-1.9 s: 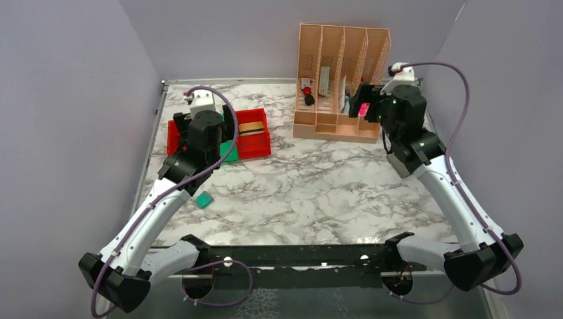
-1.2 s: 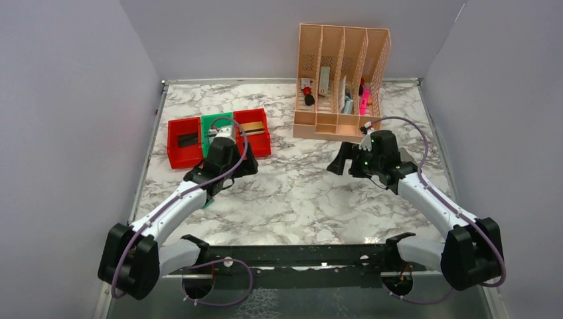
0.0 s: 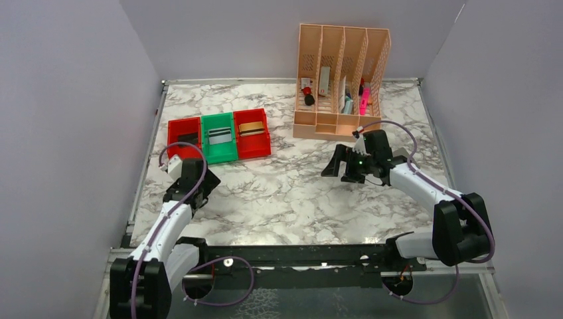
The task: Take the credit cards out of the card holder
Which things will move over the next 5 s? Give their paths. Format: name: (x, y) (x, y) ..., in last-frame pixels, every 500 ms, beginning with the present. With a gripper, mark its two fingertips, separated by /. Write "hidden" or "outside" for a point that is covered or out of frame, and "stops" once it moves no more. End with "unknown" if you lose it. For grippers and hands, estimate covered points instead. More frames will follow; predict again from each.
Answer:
red bin with black card: (186, 143) (186, 143) (186, 143) (186, 145) (190, 148) (209, 157) (227, 162) (241, 158) stops
green bin with silver cards: (219, 137) (219, 137) (219, 137) (220, 138) (223, 139) (243, 152) (262, 160) (275, 157) stops
red bin with gold cards: (252, 133) (252, 133) (252, 133) (253, 132) (255, 131) (276, 148) (296, 159) (310, 154) stops
grey card holder: (403, 162) (403, 162) (403, 162) (403, 162) (403, 162) (403, 162) hidden hidden (403, 162) (398, 166) (374, 191)
robot's left gripper: (194, 197)/(212, 180) (203, 160)/(222, 147) (192, 149)/(213, 139) (196, 153)/(215, 145) (209, 157)/(222, 154) (228, 169)/(239, 167) (245, 175)/(255, 175) (260, 169)/(272, 169) (255, 162)/(276, 161) (240, 167)/(264, 165) (240, 177)/(263, 175)
robot's right gripper: (323, 174)/(340, 179) (325, 174)/(343, 179) (333, 173)/(353, 177) (333, 174)/(353, 178) (333, 175)/(353, 179) (332, 176)/(353, 180) (344, 167)/(367, 174) (359, 153)/(382, 163) (397, 140)/(417, 156) (394, 148)/(413, 162) (362, 174)/(380, 184)

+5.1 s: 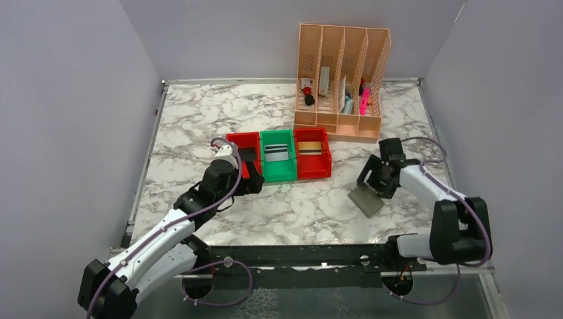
grey card holder: (366, 200) (353, 212) (353, 212) (349, 212) (338, 209) (333, 207) (331, 207) (327, 207) (328, 196) (321, 193) (305, 204)
robot's left gripper: (240, 179)/(263, 178) (242, 185)/(263, 184) (242, 190)/(264, 188) (243, 190)/(264, 188) (244, 191)/(265, 189) (246, 195)/(267, 193) (249, 194)/(270, 192) (251, 195)/(272, 193) (253, 195)/(274, 193) (252, 189)/(273, 187) (236, 186)/(259, 180)
robot's right gripper: (358, 184)/(375, 194) (350, 185)/(367, 195) (355, 199)/(372, 213) (352, 207)/(363, 215) (347, 206)/(353, 211) (342, 201)/(348, 205) (342, 200)/(350, 205) (339, 201)/(342, 202) (341, 187)/(341, 187) (327, 187)/(327, 187) (304, 196)/(304, 196)

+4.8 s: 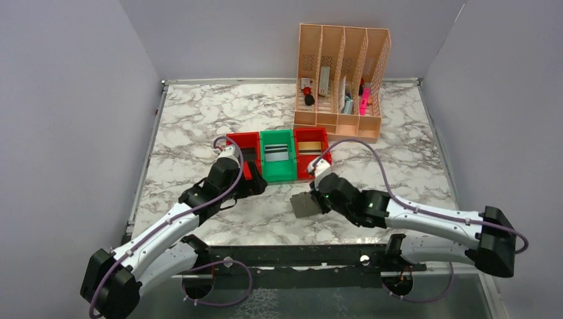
grey card holder: (305, 204) hidden (291, 214) stops
robot's left gripper: (244, 187)/(266, 183) (232, 186)/(255, 181) (232, 186)/(255, 180) (233, 186)/(256, 180) (243, 191)/(264, 187) (257, 198)/(272, 197) (271, 211)/(283, 214) (280, 217)/(289, 220) (282, 211)/(293, 215) stops
robot's right gripper: (312, 196)/(312, 196) (304, 186)/(304, 186) (287, 217)/(287, 217) (282, 235)/(285, 228) (291, 208)/(315, 198) (297, 212)/(316, 210) (293, 212)/(304, 213) stops

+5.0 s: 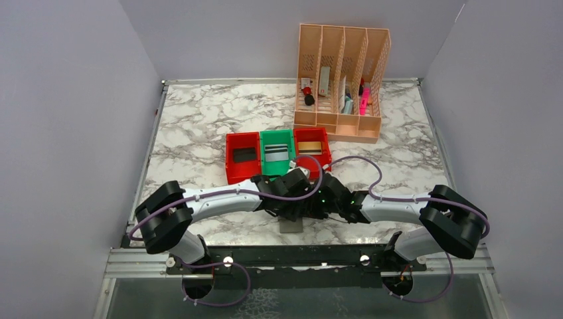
robot's left gripper: (282, 210)/(295, 217) (281, 213)/(291, 218) (281, 210)/(286, 212) (273, 209)/(285, 214) (269, 207)/(281, 211) (271, 208)/(277, 210) (272, 211)/(274, 212) (277, 200)/(277, 200) (287, 197)/(287, 197) (287, 197)/(287, 197) (263, 209)/(263, 209)
robot's right gripper: (297, 212)/(301, 213) (297, 212)/(301, 213) (297, 211)/(302, 213) (297, 211)/(302, 212) (297, 210)/(303, 212) (297, 210)/(303, 212) (297, 210)/(302, 211) (291, 196)/(305, 198) (305, 195)/(322, 199) (307, 194)/(319, 196) (292, 205)/(302, 206)

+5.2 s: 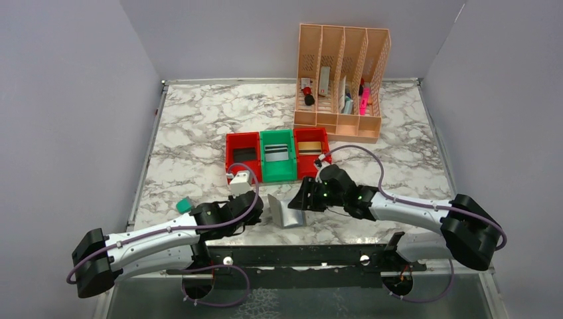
robot's left gripper: (259, 211)/(259, 211) (259, 212)/(259, 212) (258, 212)/(258, 212) (258, 212)/(258, 212) (250, 214)/(258, 213) (245, 210)/(258, 209) (246, 209)/(258, 208) (252, 208)/(260, 207) (256, 210)/(259, 210) (258, 213)/(260, 213) (253, 214)/(256, 213)
robot's right gripper: (289, 206)/(298, 206) (288, 213)/(298, 215) (285, 215)/(293, 216) (271, 211)/(278, 211) (266, 217)/(276, 217) (259, 218)/(273, 215) (263, 221)/(273, 216) (264, 219)/(273, 214) (265, 213)/(269, 211) (262, 210)/(266, 208) (262, 214)/(267, 214)

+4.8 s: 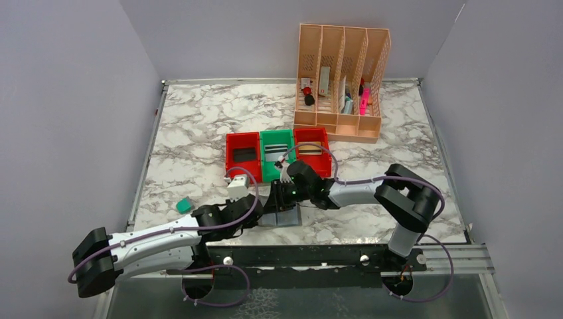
robot's left gripper: (254, 215)/(256, 215) (254, 212)/(258, 211) (265, 209)/(267, 209) (265, 212)/(267, 211) (271, 211)/(275, 210) (274, 210)/(279, 210) (271, 213)/(274, 212) (272, 212)/(272, 212) (270, 212)/(270, 212) stops
robot's right gripper: (262, 212)/(266, 212) (264, 214)/(267, 214) (268, 216)/(271, 216) (272, 210)/(275, 209) (286, 203)/(292, 202) (287, 208)/(291, 207) (283, 210)/(287, 210) stops

